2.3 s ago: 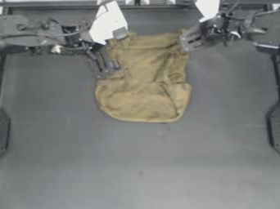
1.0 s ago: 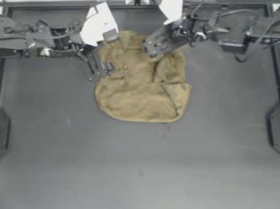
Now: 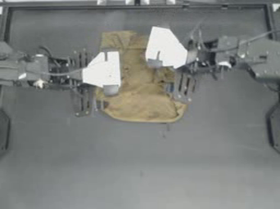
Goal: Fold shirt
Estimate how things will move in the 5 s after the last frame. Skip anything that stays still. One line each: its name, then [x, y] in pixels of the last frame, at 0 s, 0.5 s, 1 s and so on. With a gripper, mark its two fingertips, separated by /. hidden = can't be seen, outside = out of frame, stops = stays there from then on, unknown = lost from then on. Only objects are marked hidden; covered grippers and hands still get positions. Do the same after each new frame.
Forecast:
tan shirt: [143, 78] [143, 78] [143, 78] [143, 78] [143, 78] [142, 78] [142, 77] [142, 82] [138, 104] [136, 117] [136, 113]
left gripper: [111, 104]/[109, 74] [111, 111]/[110, 84] [112, 117]/[112, 90] [114, 121]/[115, 96] [117, 119]/[119, 97] [118, 115]/[119, 101] [117, 108]/[117, 106] [112, 114]/[113, 111] [103, 136]/[103, 134] [100, 144]/[100, 141] [96, 134]/[95, 131]
right gripper: [163, 88]/[165, 72] [167, 101]/[168, 80] [169, 111]/[170, 88] [170, 120]/[171, 94] [167, 125]/[167, 93] [166, 120]/[166, 96] [168, 107]/[168, 104] [170, 114]/[170, 111] [177, 133]/[178, 131] [179, 142]/[180, 139] [177, 130]/[178, 127]

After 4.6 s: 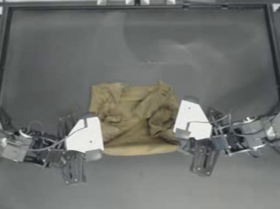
tan shirt: [135, 119] [136, 112] [136, 109] [136, 107] stops
left gripper: [100, 145]/[99, 142] [96, 132]/[95, 130] [97, 112]/[97, 109] [101, 98]/[101, 96] [105, 92]/[103, 88] [108, 89]/[105, 84] [112, 87]/[108, 78] [123, 88]/[112, 68] [124, 93]/[114, 72] stops
right gripper: [179, 143]/[180, 140] [177, 128]/[178, 125] [175, 109]/[176, 107] [172, 98]/[173, 95] [169, 92]/[170, 89] [165, 90]/[166, 86] [164, 90]/[164, 85] [172, 101]/[175, 96] [172, 109]/[177, 114] [167, 108]/[173, 113] [164, 105]/[170, 110]

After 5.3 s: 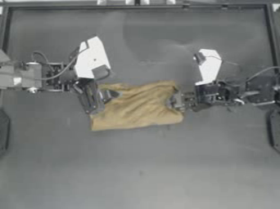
tan shirt: [137, 106] [137, 106] [137, 107] [137, 107] [140, 106] [143, 104] stops
left gripper: [123, 95]/[114, 73] [130, 108]/[124, 87] [138, 121]/[135, 100] [141, 119]/[137, 99] [148, 116]/[144, 97] [155, 115]/[151, 96] [151, 111]/[147, 92] [133, 112]/[127, 92] [126, 119]/[122, 100] [139, 121]/[135, 102] [137, 119]/[133, 99]
right gripper: [166, 103]/[168, 106] [167, 104]/[168, 106] [168, 104]/[169, 106] [165, 102]/[167, 105] [162, 100]/[164, 103] [162, 99]/[164, 102] [167, 99]/[168, 102] [167, 100]/[169, 102] [164, 97]/[166, 99] [157, 94]/[159, 97] [151, 93]/[153, 95]

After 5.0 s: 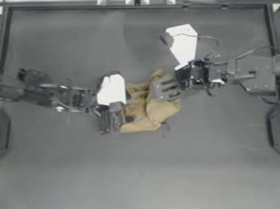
tan shirt: [143, 103] [141, 105] [139, 106] [137, 106] stops
left gripper: [137, 119]/[133, 99] [119, 116]/[114, 95] [101, 114]/[96, 91] [89, 110]/[83, 87] [99, 103]/[92, 79] [109, 96]/[102, 71] [131, 92]/[123, 69] [145, 98]/[137, 78] [139, 113]/[133, 97] [134, 116]/[130, 100] [130, 118]/[127, 103]
right gripper: [151, 93]/[153, 95] [137, 97]/[138, 98] [122, 102]/[123, 101] [112, 106]/[113, 104] [123, 105]/[124, 102] [134, 104]/[135, 100] [155, 104]/[156, 100] [163, 105]/[164, 101] [161, 106]/[162, 102] [151, 108]/[154, 102] [142, 111]/[146, 103]

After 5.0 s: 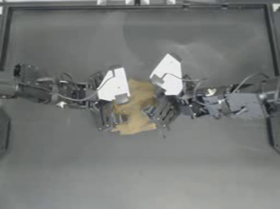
tan shirt: [136, 107] [136, 107] [136, 107] [138, 109] [141, 117] [141, 128] stops
left gripper: [130, 118]/[127, 103] [132, 118]/[129, 103] [133, 119]/[129, 104] [134, 120]/[132, 106] [138, 130]/[135, 115] [137, 142]/[135, 126] [138, 136]/[134, 116] [138, 129]/[133, 104] [140, 125]/[137, 99] [140, 130]/[136, 104] [142, 130]/[138, 106]
right gripper: [142, 111]/[146, 103] [140, 111]/[144, 105] [140, 111]/[143, 106] [143, 115]/[145, 110] [148, 124]/[150, 120] [150, 136]/[152, 132] [149, 133]/[155, 122] [149, 128]/[158, 110] [151, 125]/[160, 106] [150, 129]/[159, 107] [151, 128]/[160, 107]

